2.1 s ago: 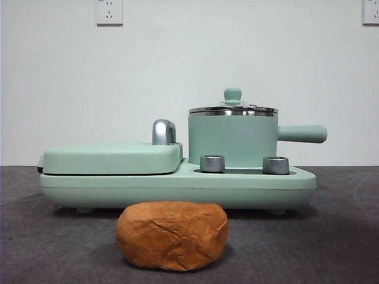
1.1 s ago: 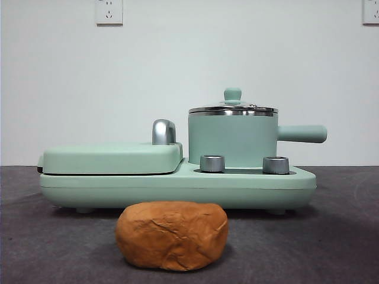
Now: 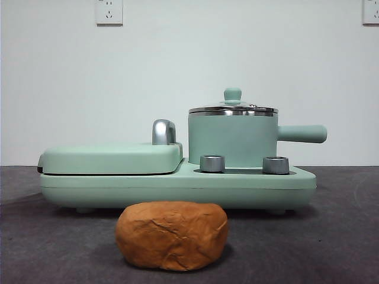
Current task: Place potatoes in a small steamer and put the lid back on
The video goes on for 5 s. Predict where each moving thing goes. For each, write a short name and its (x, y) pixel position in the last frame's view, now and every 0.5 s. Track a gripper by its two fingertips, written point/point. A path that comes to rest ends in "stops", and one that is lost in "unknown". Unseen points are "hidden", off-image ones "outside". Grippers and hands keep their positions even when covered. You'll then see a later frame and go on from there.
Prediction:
left gripper: outside (63, 19)/(65, 14) (74, 20)/(83, 14) (101, 21)/(117, 15) (140, 37)/(158, 30) (184, 63)/(203, 56) (213, 76)/(233, 70) (223, 95)/(244, 91) (225, 98)/(245, 94) stops
right gripper: outside (362, 31)/(367, 34) (363, 47)/(373, 50) (361, 60)/(376, 62) (356, 54)/(373, 56) (354, 50)/(370, 53) stops

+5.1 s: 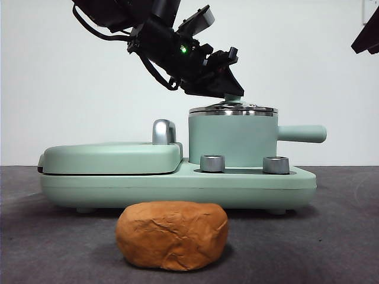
orange-brown potato: (172, 235) (172, 235) (172, 235) (172, 235) (172, 235) (172, 235) (172, 235) (172, 236) (184, 219) (214, 175) (271, 90)
glass lid with green knob: (233, 105) (232, 102) (216, 66) (180, 65) (130, 63) (88, 54) (67, 47) (63, 52) (63, 52) (62, 53) (64, 49)
left gripper: (226, 96)/(243, 94) (223, 91)/(241, 89) (207, 54)/(226, 50) (174, 50)/(193, 46) (127, 46)/(147, 42) (88, 37)/(108, 32) (67, 28)/(87, 23) (62, 32)/(82, 27) (62, 32)/(82, 27) (62, 32)/(82, 28) (64, 30)/(84, 25)
right gripper: (354, 50)/(370, 53) (354, 50)/(370, 53) (354, 50)/(370, 53) (350, 50)/(366, 54) (325, 62)/(338, 69) (265, 104)/(280, 108) (204, 164)/(224, 160) (179, 223)/(204, 212) (190, 226)/(223, 213) (220, 168)/(269, 166) (272, 77)/(317, 76)

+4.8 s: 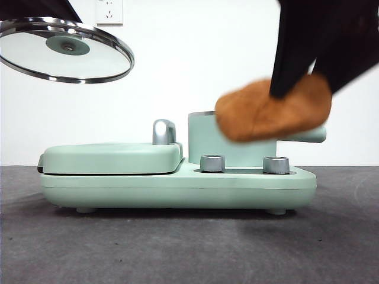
orange-brown potato: (274, 108) (265, 59) (241, 70) (237, 90) (236, 109) hidden hidden hidden hidden hidden hidden
glass lid with green knob: (64, 50) (65, 49) (65, 49) (65, 49) (66, 48) (67, 46) (69, 43) (74, 38) (106, 31) (154, 51) (199, 69)
left gripper: (63, 30)/(83, 25) (64, 30)/(84, 25) (64, 30)/(84, 25) (64, 29)/(84, 25) (65, 28)/(85, 24) (66, 27)/(86, 22) (69, 24)/(89, 19) (74, 19)/(94, 14) (104, 12)/(123, 8) (148, 33)/(167, 29) (191, 56)/(210, 51)
right gripper: (276, 95)/(324, 93) (264, 47)/(305, 46) (238, 64)/(267, 62) (235, 85)/(258, 83) (232, 111)/(253, 108) (231, 120)/(248, 118) (237, 34)/(255, 40) outside (316, 4)/(337, 14) (348, 5)/(369, 16) (356, 9)/(376, 18)

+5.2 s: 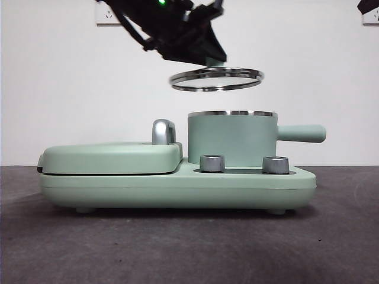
glass lid with green knob: (216, 76) (230, 82) (231, 91) (231, 101) (232, 103) stops
left gripper: (207, 64)/(226, 60) (221, 71)/(239, 67) (223, 80)/(241, 77) (223, 93)/(242, 90) (224, 96)/(242, 93) (225, 97)/(243, 94) (222, 92)/(244, 88) (208, 80)/(233, 72) (154, 55)/(180, 41) (94, 65)/(123, 48) (36, 76)/(69, 53)
right gripper: (359, 11)/(378, 20) (359, 11)/(378, 20) (363, 15)/(378, 24) (364, 15)/(378, 25) (364, 17)/(378, 26) (365, 19)/(378, 29) (365, 20)/(378, 29) (365, 20)/(378, 29) (365, 20)/(378, 29) (361, 25)/(377, 35) (348, 46)/(369, 56)

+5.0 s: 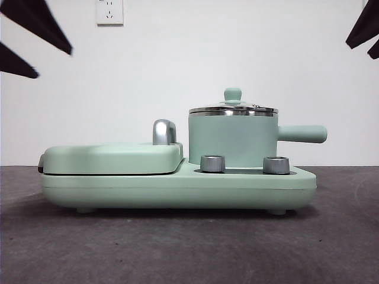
left gripper: (38, 76)/(72, 53) (5, 69)/(23, 42) outside outside outside outside outside outside outside outside outside
right gripper: (348, 46)/(370, 56) (339, 47)/(361, 58) (340, 45)/(352, 52) (342, 43)/(347, 47) (341, 42)/(346, 46) (341, 42)/(346, 45) (340, 41)/(345, 44) (340, 41)/(345, 44) outside outside outside

